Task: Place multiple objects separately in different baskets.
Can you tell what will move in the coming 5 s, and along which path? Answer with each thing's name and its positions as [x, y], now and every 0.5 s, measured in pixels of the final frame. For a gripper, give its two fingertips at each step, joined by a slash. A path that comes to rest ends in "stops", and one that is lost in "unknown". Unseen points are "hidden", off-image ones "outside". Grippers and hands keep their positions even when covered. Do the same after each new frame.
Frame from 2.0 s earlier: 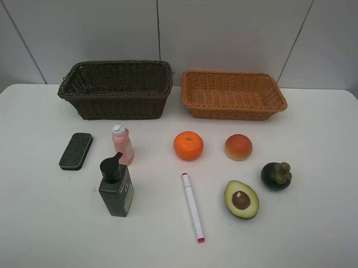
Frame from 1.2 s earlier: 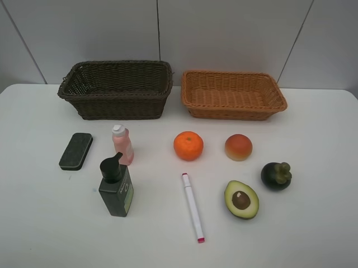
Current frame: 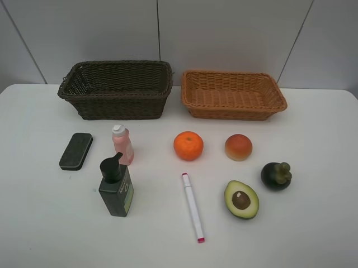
dark mangosteen: [276, 176] [276, 176] [276, 176] [276, 176] [276, 176] [276, 176] [276, 176] [276, 174] [274, 121] [271, 69] [264, 73]
black robot gripper: outside outside outside [288, 142]/[330, 143] [271, 163]/[309, 163] [266, 179]/[302, 179] [260, 184]/[295, 184] [260, 183]/[293, 184] [258, 129]/[288, 129] [256, 76]/[284, 75] [250, 79]/[276, 79]

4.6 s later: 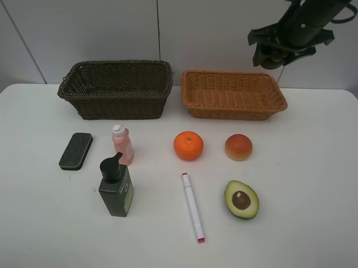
dark mangosteen: [271, 58] [262, 77] [253, 95] [249, 92] [246, 90] [244, 88] hidden [244, 88] stops
red-yellow peach: [238, 147] [238, 147] [238, 147] [238, 147] [238, 147] [238, 147] [238, 147] [239, 147] [240, 147] [241, 147] [247, 118]
black robot gripper: [256, 65]/[283, 64] [248, 83]/[274, 83] [241, 101]/[265, 102] [241, 95]/[268, 95] [238, 91]/[270, 91] [230, 106]/[264, 105] [218, 139]/[252, 138] [220, 147]/[252, 146] [224, 150]/[252, 149] [227, 153]/[252, 152] [232, 124]/[257, 122]

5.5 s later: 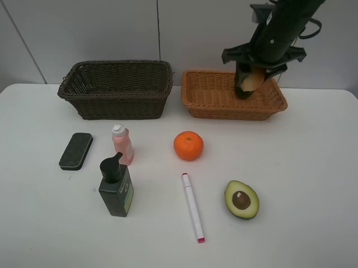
red-yellow peach: [253, 79] [262, 63] [256, 83] [253, 93] [262, 96] [262, 96] [262, 96] [262, 96] [262, 96] [262, 96] hidden
avocado half: [242, 199] [242, 199] [242, 199] [242, 199] [242, 199] [242, 199] [242, 199] [242, 199] [242, 199] [242, 200] [244, 185]
black robot gripper: [237, 85]/[264, 82] [247, 69]/[271, 68] [244, 88]/[264, 87] [238, 87]/[267, 87] [243, 88]/[274, 87] [246, 73]/[284, 73] [240, 110]/[279, 108] [234, 160]/[272, 156] [227, 209]/[265, 203] [224, 211]/[261, 205] [225, 197]/[262, 190]

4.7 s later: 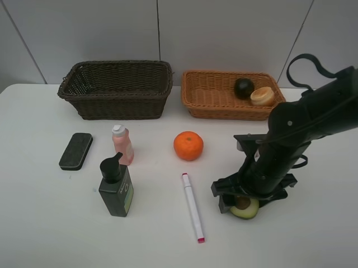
avocado half: [242, 200] [245, 173] [247, 145] [252, 104] [250, 73] [237, 81] [232, 88] [217, 99] [215, 101] stops
black robot gripper: [223, 212]/[260, 206] [226, 185]/[263, 178] [229, 157]/[265, 149] [235, 114]/[268, 108] [234, 81]/[263, 78] [224, 87]/[251, 83] [222, 86]/[253, 82] [222, 86]/[253, 83] [207, 92]/[241, 90] [185, 118]/[219, 110] [177, 148]/[209, 140]

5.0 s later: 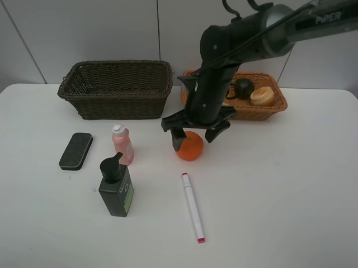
dark mangosteen: [244, 88] [244, 88] [244, 88] [244, 88] [244, 88] [244, 88] [244, 88] [244, 88] [244, 88] [254, 87] [260, 87]
orange: [189, 146] [188, 146] [188, 147] [188, 147] [189, 145] [194, 129] [213, 83] [224, 77] [229, 74] [236, 85] [240, 90]
black robot gripper: [177, 151]/[209, 142] [175, 154]/[206, 146] [174, 157]/[204, 149] [173, 158]/[203, 150] [174, 155]/[203, 147] [178, 139]/[209, 130] [195, 91]/[230, 83] [208, 83]/[238, 77] [214, 79]/[242, 74] [212, 79]/[241, 75] [214, 82]/[243, 79]

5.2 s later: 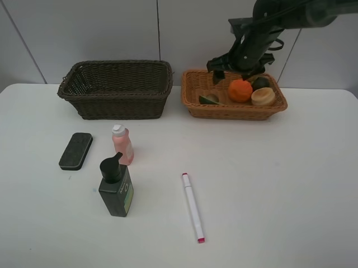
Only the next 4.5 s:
black robot gripper: [215, 84]/[244, 80] [212, 82]/[247, 80] [196, 139]/[235, 134] [181, 178]/[221, 170] [171, 200]/[210, 191] [169, 212]/[207, 202] [171, 214]/[206, 205] [174, 214]/[204, 207] [181, 214]/[201, 209] [188, 214]/[199, 211]

